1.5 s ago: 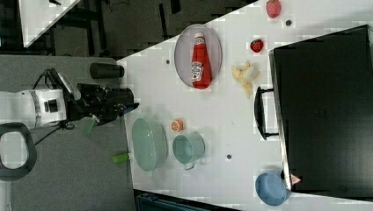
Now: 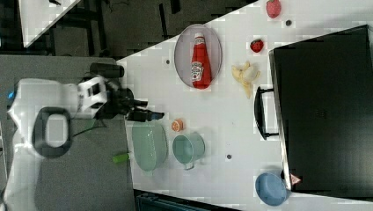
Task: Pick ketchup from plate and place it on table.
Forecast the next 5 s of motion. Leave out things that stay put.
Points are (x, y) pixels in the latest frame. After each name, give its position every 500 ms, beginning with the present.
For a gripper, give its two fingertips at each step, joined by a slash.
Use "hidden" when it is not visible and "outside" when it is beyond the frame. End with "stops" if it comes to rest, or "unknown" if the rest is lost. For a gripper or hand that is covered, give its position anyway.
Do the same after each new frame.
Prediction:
red ketchup bottle: (200, 63) (200, 63) (200, 63) (200, 63) (199, 64) (191, 64) (176, 63) (162, 62) (157, 74) (170, 98) (209, 111)
black robot gripper: (164, 115)/(147, 104) (176, 100)/(161, 93) (188, 86)/(175, 82) (201, 71)/(188, 71) (210, 73)/(195, 74) (207, 75)/(191, 76) (193, 76)/(175, 77) (178, 76)/(160, 77) (173, 90)/(154, 92) (185, 116)/(166, 119) (220, 131)/(204, 128)

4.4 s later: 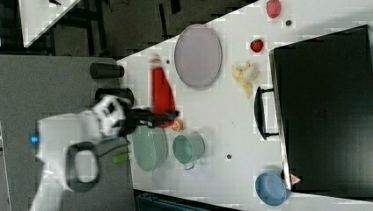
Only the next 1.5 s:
red ketchup bottle: (162, 95) (201, 108) (218, 113) (225, 115)
black robot gripper: (178, 114)/(159, 117) (213, 128)/(197, 126) (220, 130)/(204, 125) (216, 128)/(198, 119)

